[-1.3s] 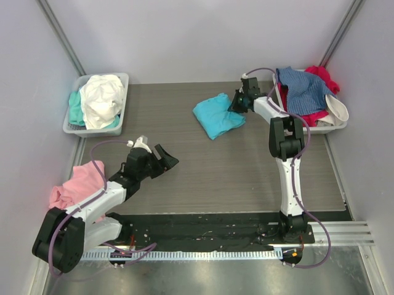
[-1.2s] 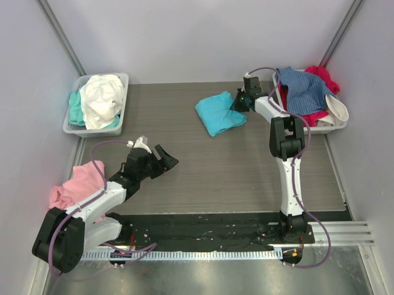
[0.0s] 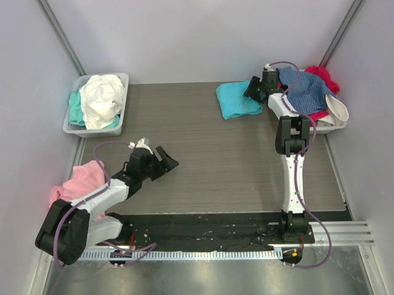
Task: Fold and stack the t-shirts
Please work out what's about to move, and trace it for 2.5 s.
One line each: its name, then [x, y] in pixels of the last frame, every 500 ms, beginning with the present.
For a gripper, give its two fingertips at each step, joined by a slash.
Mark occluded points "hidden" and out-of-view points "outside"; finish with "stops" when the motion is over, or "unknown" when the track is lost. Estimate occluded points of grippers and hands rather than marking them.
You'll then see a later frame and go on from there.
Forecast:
robot's right gripper: [245, 94]/[254, 97] [245, 81]/[257, 85] [235, 99]/[248, 102] [235, 113]/[247, 116] [221, 117]/[233, 119] [218, 110]/[230, 112]

